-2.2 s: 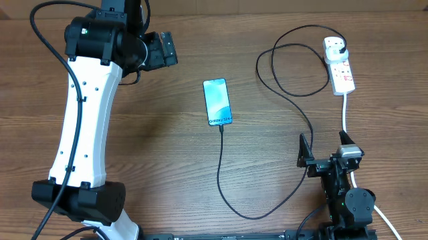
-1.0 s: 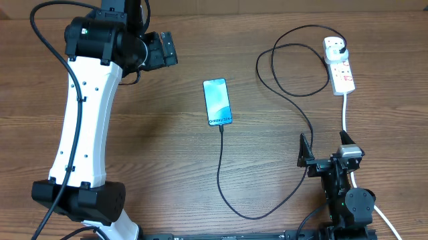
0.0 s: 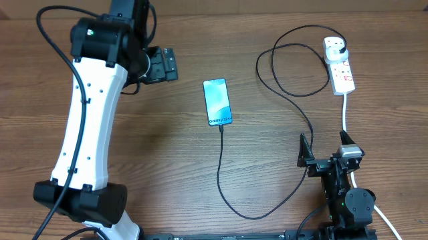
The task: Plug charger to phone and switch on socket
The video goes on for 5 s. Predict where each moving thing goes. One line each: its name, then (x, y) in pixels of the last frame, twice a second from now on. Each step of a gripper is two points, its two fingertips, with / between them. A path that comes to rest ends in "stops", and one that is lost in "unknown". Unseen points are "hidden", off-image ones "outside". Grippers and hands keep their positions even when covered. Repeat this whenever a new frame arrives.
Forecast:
robot's left gripper: (134, 81)/(172, 73) (138, 79)/(178, 74) (129, 103)/(167, 97) (111, 128)/(147, 115) (118, 140)/(153, 134) (122, 148)/(156, 144) (123, 151)/(157, 149) (124, 148)/(157, 148) (118, 140)/(153, 140) (111, 137)/(147, 137) (107, 143)/(142, 139)

